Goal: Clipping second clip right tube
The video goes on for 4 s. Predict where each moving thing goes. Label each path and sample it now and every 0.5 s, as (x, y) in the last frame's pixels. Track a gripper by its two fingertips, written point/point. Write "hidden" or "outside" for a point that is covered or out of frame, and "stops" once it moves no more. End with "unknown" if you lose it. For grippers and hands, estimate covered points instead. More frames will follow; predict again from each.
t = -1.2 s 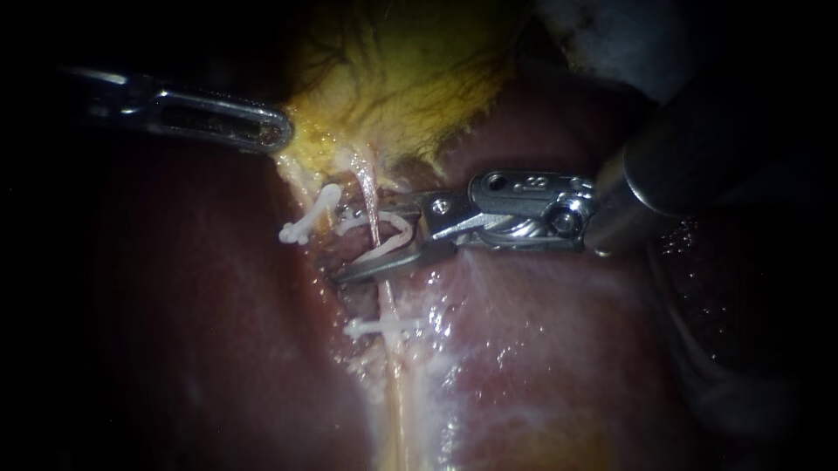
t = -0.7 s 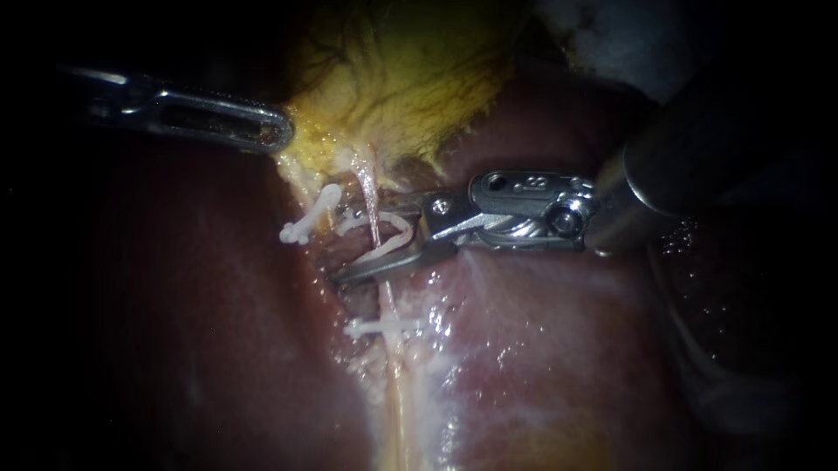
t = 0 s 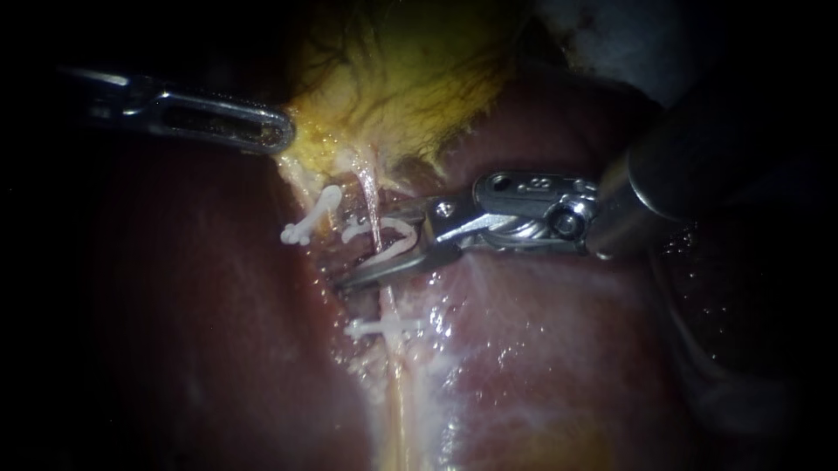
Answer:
white surgical clip: (380, 241) (384, 271) (385, 292) (382, 302) (380, 305) (380, 311) (380, 320) stops
right gripper: (335, 287)/(344, 226) (346, 317)/(349, 261) (350, 338)/(348, 283) (344, 347)/(343, 294) (344, 348)/(340, 299) (343, 353)/(337, 312) (342, 361)/(334, 330) (340, 367)/(331, 344) (336, 361)/(330, 343)

